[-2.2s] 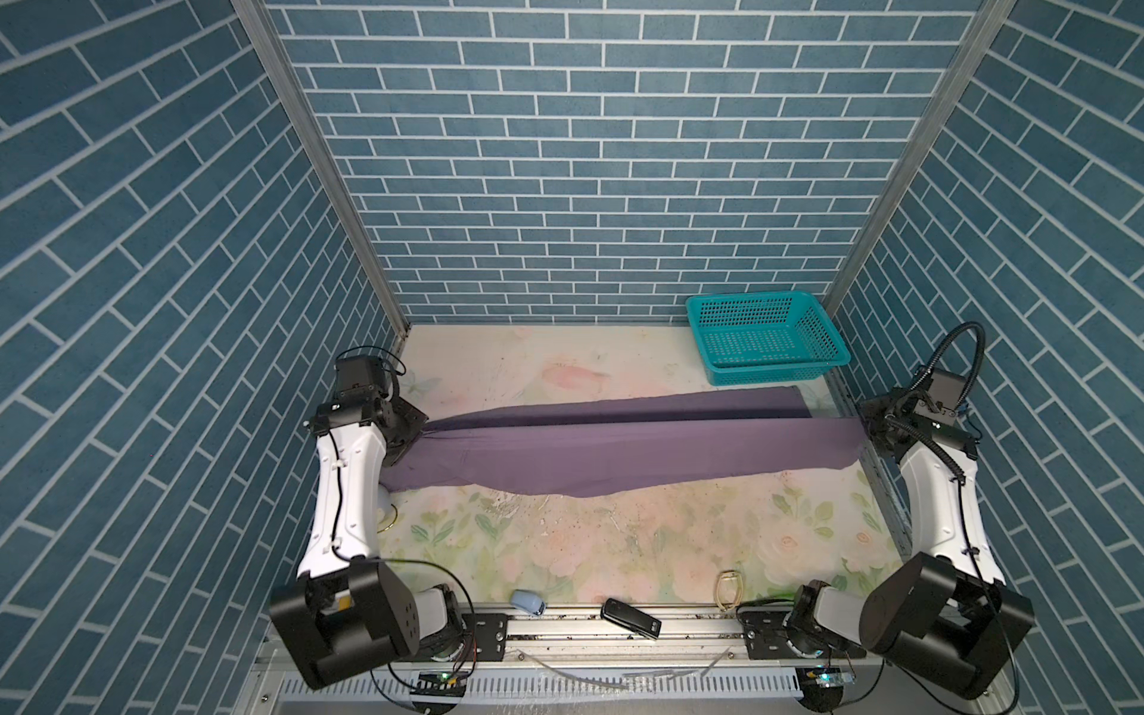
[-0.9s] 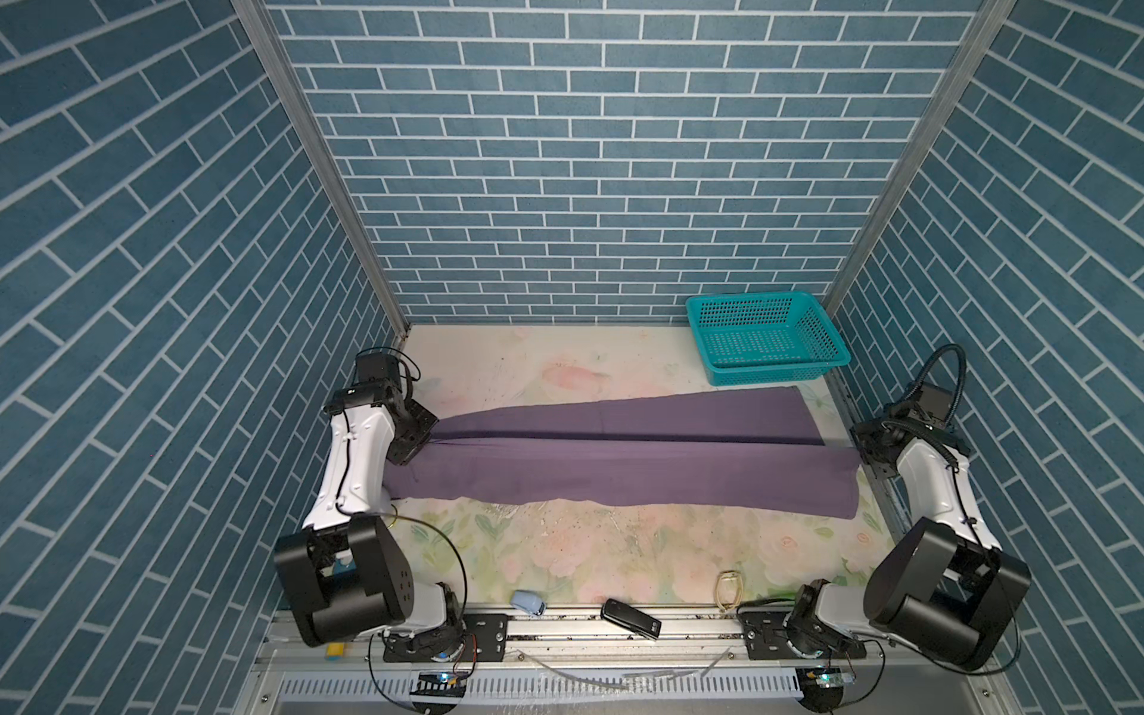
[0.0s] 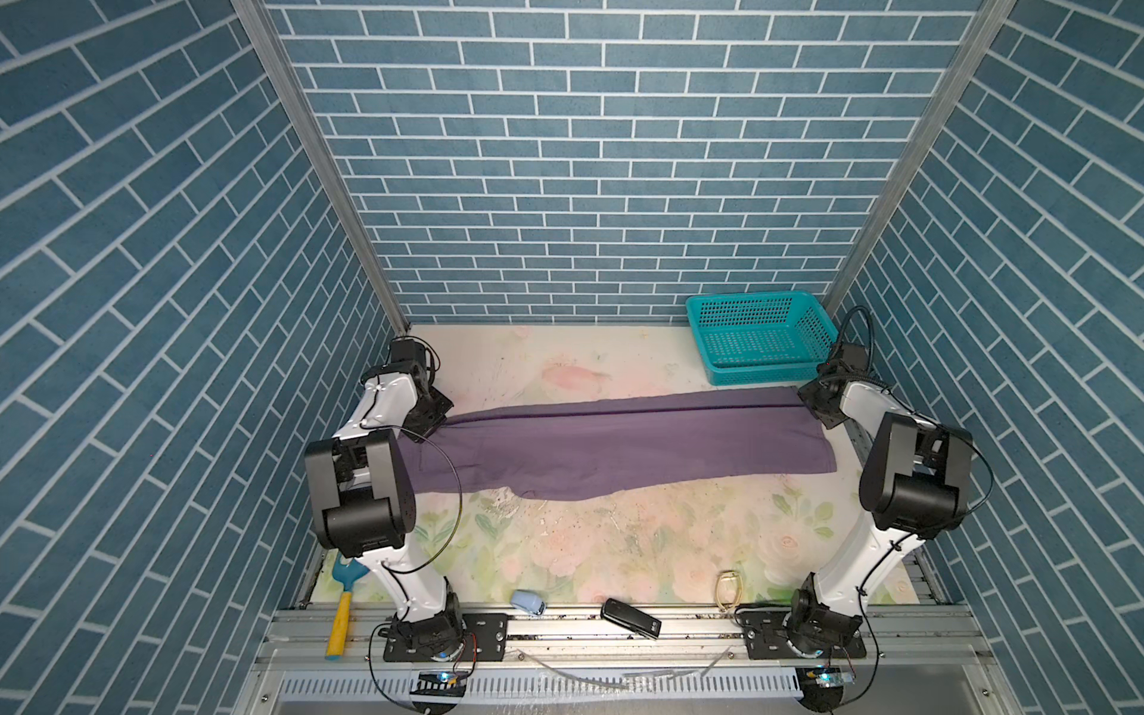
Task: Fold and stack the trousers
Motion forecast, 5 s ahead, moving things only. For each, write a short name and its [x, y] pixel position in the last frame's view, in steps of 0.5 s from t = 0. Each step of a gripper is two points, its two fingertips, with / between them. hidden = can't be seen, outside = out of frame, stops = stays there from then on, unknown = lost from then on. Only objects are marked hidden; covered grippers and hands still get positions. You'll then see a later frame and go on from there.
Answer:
robot's left gripper: [433, 428]/[434, 427] [423, 420]/[432, 412] [427, 392]/[430, 388] [519, 419]/[519, 419] [519, 426]/[519, 426] [524, 400]/[524, 400] [534, 397]/[534, 397] [484, 443]/[510, 431] [451, 479]/[474, 464] [484, 471]/[501, 463] [581, 435]/[594, 433]
robot's right gripper: [818, 405]/[818, 406] [812, 393]/[821, 410] [825, 386]/[825, 386] [756, 414]/[756, 414] [746, 399]/[746, 399] [739, 395]/[739, 395] [783, 415]/[789, 422] [786, 456]/[810, 480] [784, 454]/[809, 479] [803, 447]/[824, 475] [804, 444]/[808, 449]

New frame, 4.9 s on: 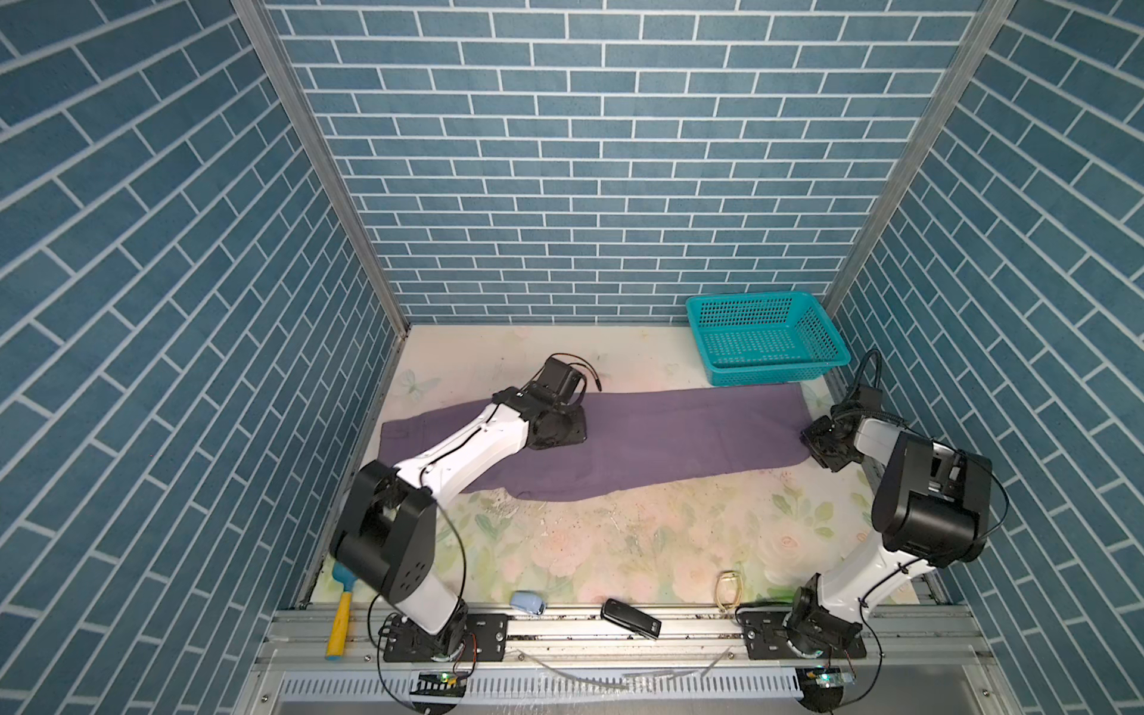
purple trousers: [597, 440] [594, 440] [567, 441] [545, 443] stops
robot's left gripper: [568, 433]/[581, 431] [625, 459]/[634, 459] [572, 436]/[576, 435] [501, 457]/[506, 453] [499, 467]/[505, 463] [492, 469]/[513, 456] [580, 422]/[603, 419] [615, 422]/[637, 424] [617, 429]/[618, 429] [514, 386]/[537, 378] [542, 428]/[565, 421]
robot's right gripper: [803, 441]/[811, 452] [808, 429]/[809, 430] [735, 372]/[736, 372] [610, 391]/[611, 391] [570, 451]/[572, 451] [565, 471]/[582, 454] [673, 432]/[673, 432] [654, 443]/[654, 443] [657, 439]/[657, 439] [663, 442]/[663, 442] [665, 445]/[665, 445]

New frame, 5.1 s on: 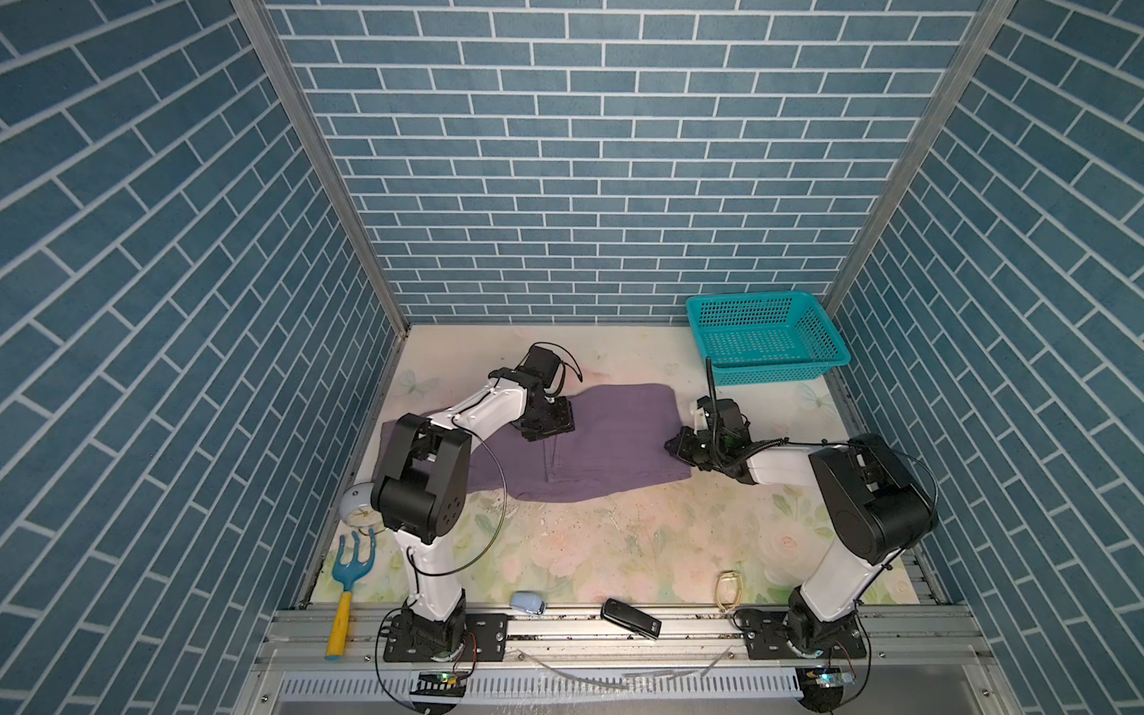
robot's left gripper: [549, 433]/[572, 427] [566, 432]/[567, 432] [560, 423]/[561, 423] [535, 468]/[558, 461] [549, 468]/[558, 465] [558, 469]/[569, 465] [559, 458]/[559, 458] [556, 443]/[556, 443] [550, 482]/[571, 477] [540, 410]/[560, 403] [546, 415]/[564, 405]
robot's right gripper: [665, 446]/[665, 446] [649, 454]/[649, 454] [631, 447]/[631, 447] [631, 447]/[631, 447] [630, 448]/[630, 448] [630, 448]/[630, 448] [630, 450]/[630, 450] [630, 449]/[630, 449] [632, 452]/[632, 452] [626, 454]/[632, 452] [559, 485]/[575, 471]

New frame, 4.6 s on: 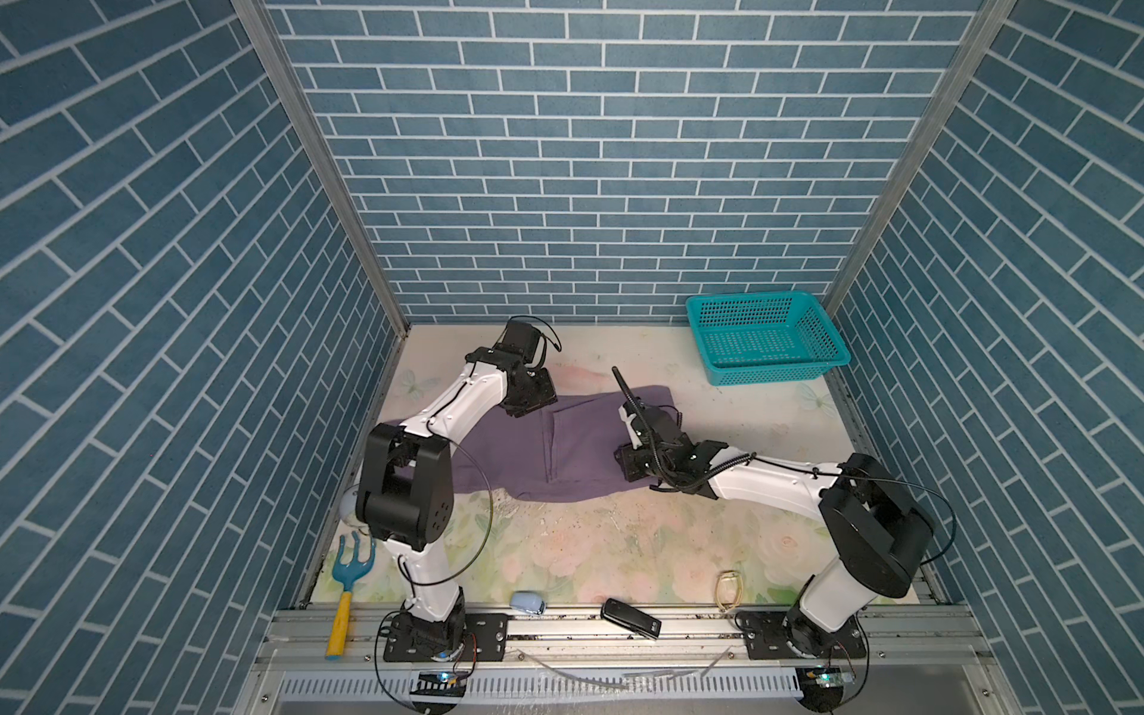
robot's left gripper: [535, 407]/[554, 399] [549, 412]/[566, 402] [565, 403]/[566, 402] [550, 399]/[551, 398] [519, 403]/[538, 390] [552, 422]/[569, 412] [563, 396]/[565, 395] [523, 399]/[538, 395] [538, 403]/[554, 397] [556, 404]/[562, 402] [559, 403]/[560, 403]
robot's right gripper: [614, 456]/[626, 453] [556, 489]/[572, 475] [559, 491]/[575, 478] [577, 487]/[594, 477] [576, 487]/[593, 479] [576, 488]/[593, 479] [577, 488]/[593, 480] [578, 488]/[594, 480] [554, 476]/[570, 465] stops

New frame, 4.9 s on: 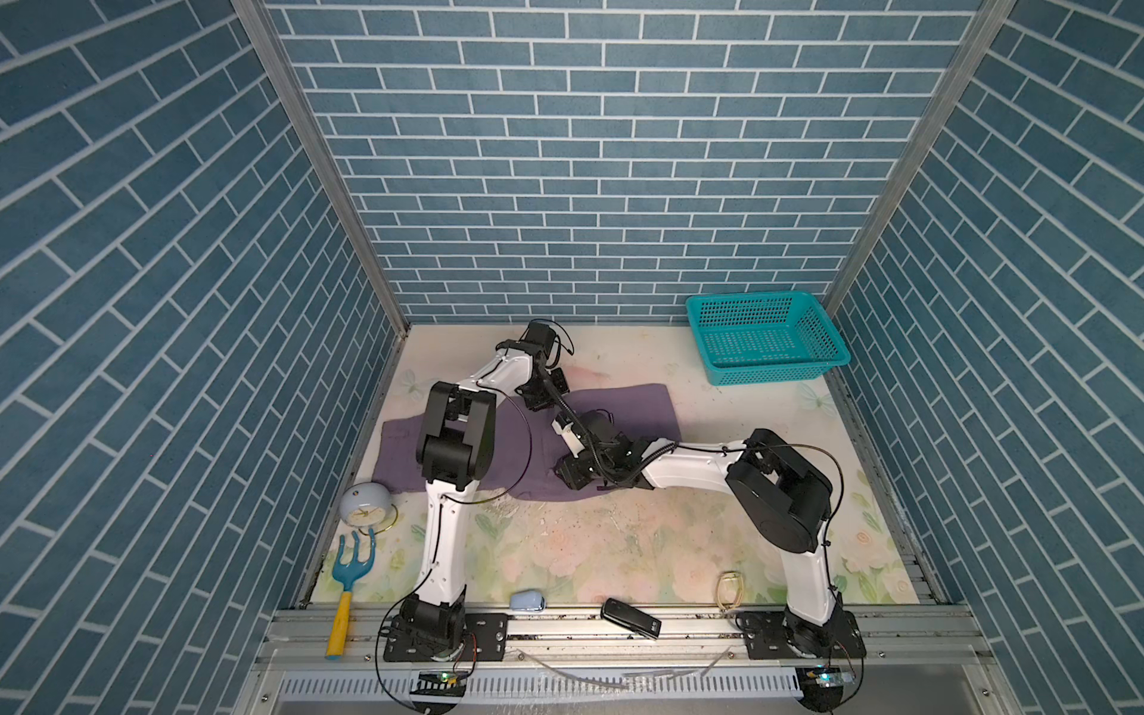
purple trousers: [540, 445] [540, 445] [540, 445] [539, 445] [535, 443] [533, 443] [533, 443] [533, 443] [548, 443] [605, 442] [662, 442]
robot's left gripper: [559, 403]/[561, 403] [559, 404]/[560, 403] [559, 404]/[560, 403] [558, 403]/[559, 403] [545, 404]/[546, 403] [534, 405]/[549, 395] [531, 395]/[548, 384] [537, 451]/[552, 441] [540, 452]/[555, 443] [547, 431]/[565, 421] [517, 445]/[536, 435]
robot's right gripper: [554, 471]/[569, 463] [555, 465]/[565, 460] [554, 467]/[561, 463] [560, 457]/[560, 457] [549, 454]/[549, 454] [536, 488]/[548, 481] [622, 414]/[646, 410] [660, 429]/[682, 430] [663, 433]/[663, 433] [730, 409]/[730, 409] [797, 398]/[798, 398]

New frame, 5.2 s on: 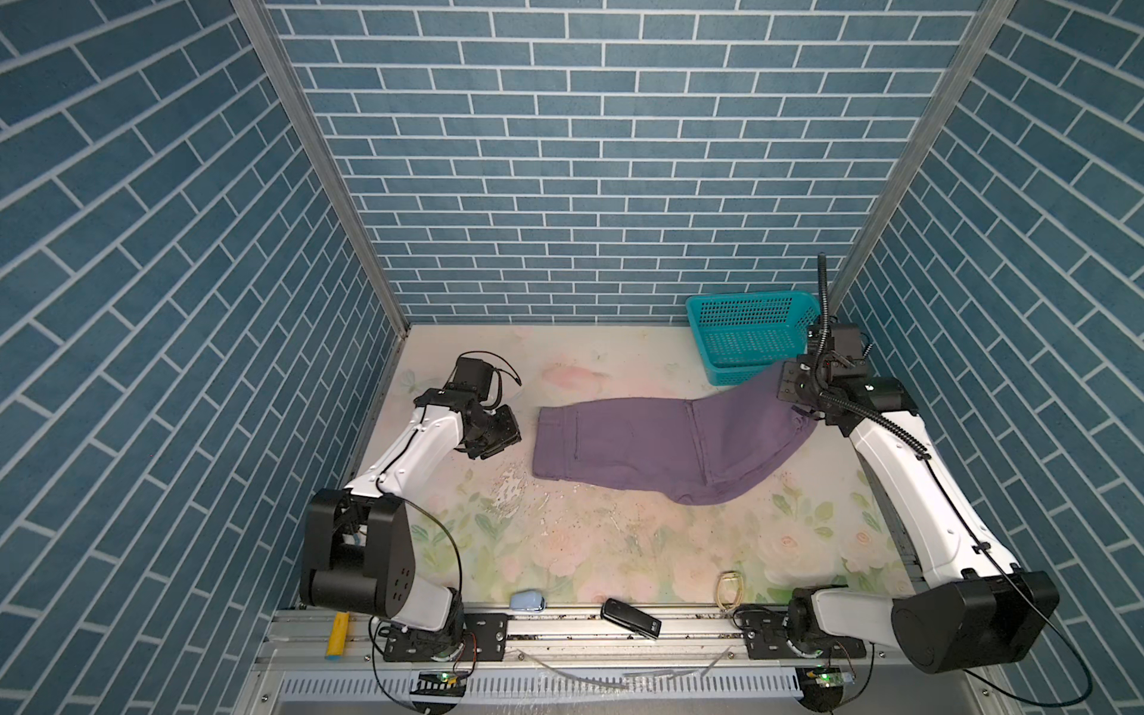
purple trousers: [681, 442] [651, 445] [631, 448] [623, 449] [622, 448] [620, 445] [618, 443] [618, 443] [565, 428] [554, 426] [549, 425]
robot's left gripper: [505, 446]/[520, 438] [512, 467]/[522, 460] [522, 471]/[532, 465] [530, 468]/[540, 462] [532, 468]/[541, 462] [532, 467]/[542, 461] [519, 448]/[537, 438] [570, 441]/[587, 435] [499, 430]/[512, 419] [511, 413]/[530, 403] [531, 470]/[551, 462]
robot's right gripper: [795, 379]/[795, 379] [681, 379]/[682, 379] [615, 394]/[616, 394] [582, 416]/[582, 415] [569, 423]/[569, 423] [529, 446]/[547, 442] [632, 417]/[632, 417] [682, 473]/[682, 473] [617, 455]/[617, 455] [607, 408]/[607, 408] [612, 455]/[622, 453]

